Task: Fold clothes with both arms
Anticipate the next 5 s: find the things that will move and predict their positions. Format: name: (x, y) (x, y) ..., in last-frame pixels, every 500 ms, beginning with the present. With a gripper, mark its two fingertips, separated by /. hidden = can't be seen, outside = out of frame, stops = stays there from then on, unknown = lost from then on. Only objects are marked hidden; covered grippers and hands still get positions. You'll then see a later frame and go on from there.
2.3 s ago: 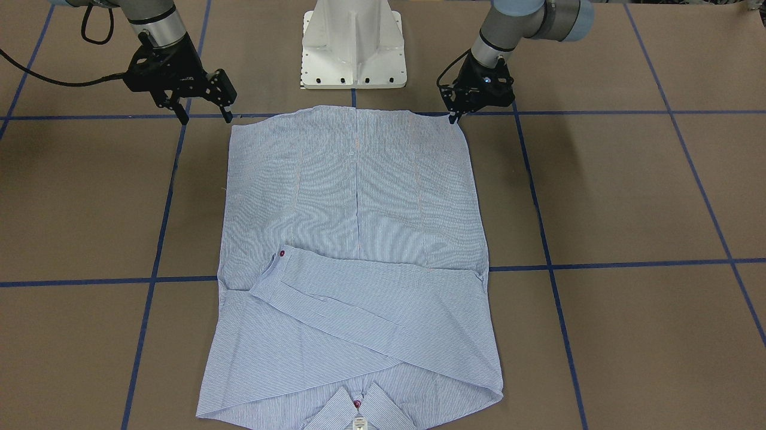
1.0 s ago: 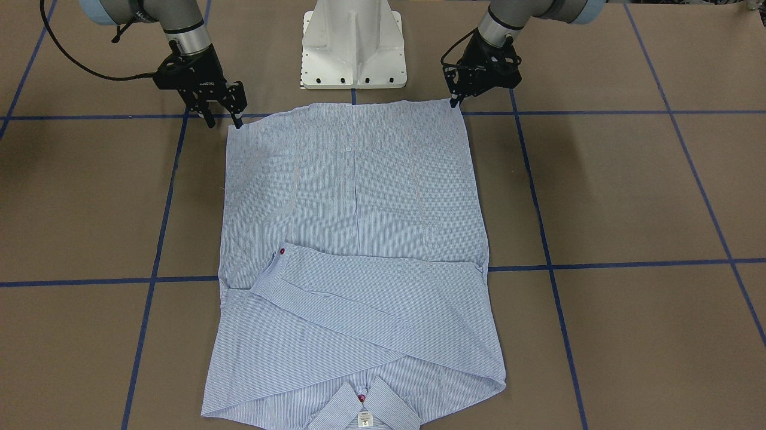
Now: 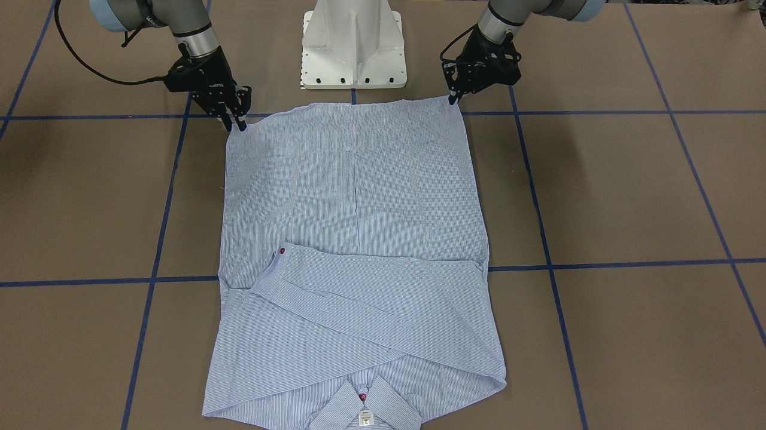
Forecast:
light blue striped shirt: (354, 265) (356, 251) (357, 232) (347, 161) (348, 187) (349, 212) (351, 238) (352, 243) stops
robot's left gripper: (452, 105)/(451, 104) (451, 102)/(450, 102) (446, 64)/(445, 64) (450, 10)/(449, 10) (450, 79)/(448, 79) (475, 138)/(474, 138) (483, 183)/(482, 183) (482, 234)/(481, 234) (487, 269)/(485, 269) (501, 269)/(472, 267) (523, 239)/(478, 231)
robot's right gripper: (244, 130)/(231, 131) (240, 124)/(239, 124) (235, 81)/(234, 81) (215, 16)/(214, 16) (229, 83)/(228, 83) (230, 130)/(229, 130) (225, 166)/(224, 166) (222, 222)/(221, 221) (220, 264)/(218, 263) (234, 273)/(206, 268) (242, 252)/(194, 247)

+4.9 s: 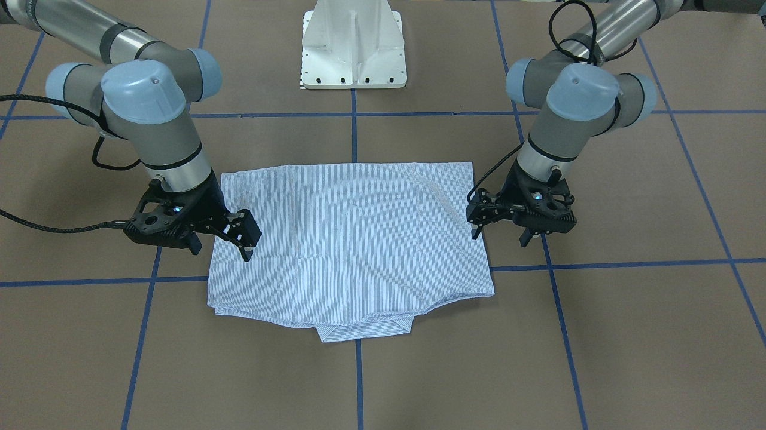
light blue striped shirt: (349, 245) (349, 245) (349, 245) (349, 245) (349, 245) (349, 245) (349, 245) (349, 245) (361, 253) (378, 267) (396, 281)
robot's left gripper: (520, 245)/(475, 238) (525, 211)/(486, 201) (494, 183)/(460, 173) (476, 175)/(450, 167) (472, 175)/(450, 168) (473, 175)/(451, 168) (472, 174)/(451, 168) (464, 171)/(454, 168) (462, 168)/(462, 167) (494, 191)/(494, 190) (538, 298)/(538, 298)
robot's right gripper: (246, 257)/(200, 251) (201, 232)/(152, 232) (191, 228)/(142, 229) stops

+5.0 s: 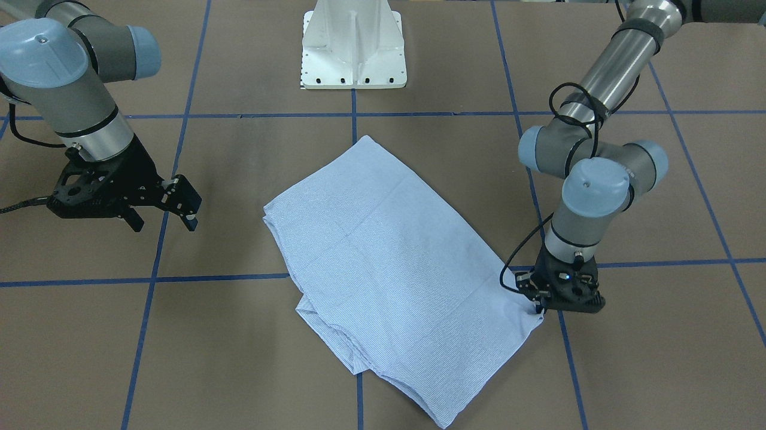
light blue striped shirt: (397, 282) (397, 287) (397, 291) (397, 291) (397, 291) (397, 291) (397, 291) (397, 291) (395, 289) (387, 277) (379, 265)
robot's left gripper: (539, 307)/(538, 307) (526, 364)/(524, 364) (556, 328)/(513, 318) (558, 273)/(508, 264) (545, 261)/(497, 252) (542, 260)/(496, 252) (543, 260)/(496, 253) (543, 260)/(496, 252) (540, 258)/(493, 250) (525, 251)/(480, 242) (494, 222)/(451, 213)
robot's right gripper: (193, 227)/(144, 228) (196, 226)/(147, 227) (244, 222)/(199, 219) (292, 213)/(255, 203) (305, 214)/(277, 202) (298, 213)/(274, 201) (299, 212)/(279, 202) (295, 207)/(290, 204) (291, 193)/(291, 192) (298, 150)/(298, 150) (303, 146)/(291, 142)

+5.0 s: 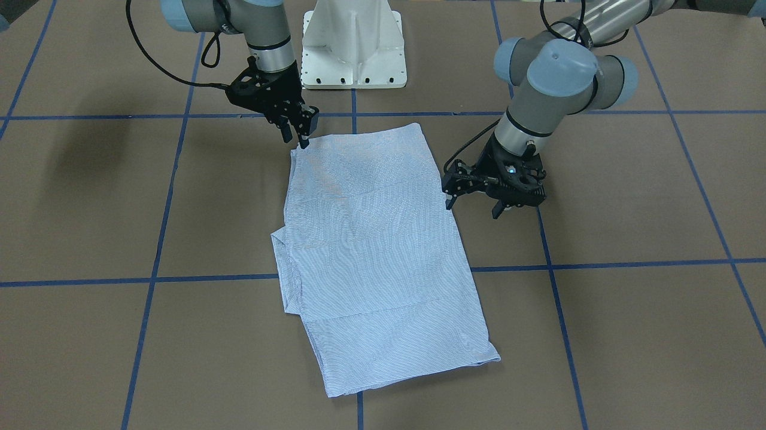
robot's left gripper: (492, 217)/(449, 208) (468, 164)/(431, 158) (448, 140)/(414, 139) (438, 137)/(409, 138) (431, 131)/(404, 131) (426, 127)/(401, 127) (419, 128)/(402, 128) (419, 130)/(403, 130) (416, 133)/(408, 133) stops
robot's right gripper: (304, 147)/(290, 142) (303, 150)/(267, 141) (299, 152)/(262, 144) (299, 152)/(262, 144) (298, 153)/(261, 144) (296, 153)/(259, 144) (296, 153)/(259, 144) (296, 153)/(259, 144) (292, 155)/(256, 146) (293, 153)/(262, 142) (296, 151)/(273, 139)

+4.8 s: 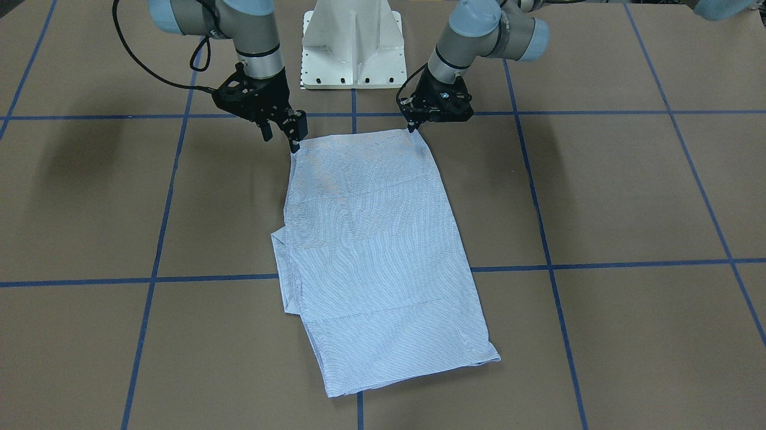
light blue striped shirt: (378, 264) (378, 264) (378, 264) (378, 264) (378, 264) (378, 264) (378, 264) (378, 264) (368, 236) (357, 204) (349, 187)
robot's left gripper: (411, 131)/(410, 131) (410, 130)/(410, 130) (410, 129)/(409, 129) (409, 129)/(409, 129) (409, 129)/(409, 129) (409, 129)/(409, 129) (409, 129)/(409, 129) (409, 129)/(409, 129) (408, 128)/(408, 128) (399, 104)/(399, 104) (402, 55)/(401, 55)
robot's right gripper: (295, 151)/(269, 140) (299, 152)/(277, 140) (303, 156)/(282, 144) (304, 157)/(284, 146) (307, 161)/(290, 151) (306, 161)/(290, 152) (305, 161)/(290, 153) (303, 160)/(294, 156) (300, 156)/(300, 156) (297, 113)/(297, 113) (282, 47)/(281, 46)

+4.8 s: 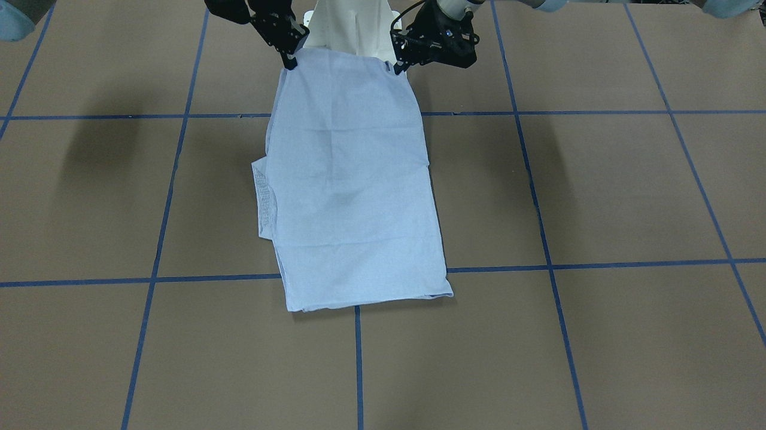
light blue striped shirt: (351, 188) (347, 186) (344, 185) (345, 201) (346, 216) (344, 223) (341, 229) stops
robot's left gripper: (397, 74)/(397, 74) (405, 66)/(405, 66) (405, 121)/(405, 121) (415, 172)/(414, 172) (414, 203)/(413, 203) (417, 221)/(417, 221) (414, 244)/(413, 244) (443, 257)/(406, 257) (472, 248)/(426, 240) (478, 247)/(433, 239) (479, 247)/(433, 239)
robot's right gripper: (291, 69)/(291, 69) (278, 57)/(277, 57) (279, 111)/(279, 111) (281, 152)/(280, 151) (285, 193)/(285, 192) (279, 213)/(278, 213) (272, 235)/(271, 234) (289, 248)/(258, 235) (314, 232)/(273, 218) (341, 202)/(301, 192) (351, 186)/(312, 177)

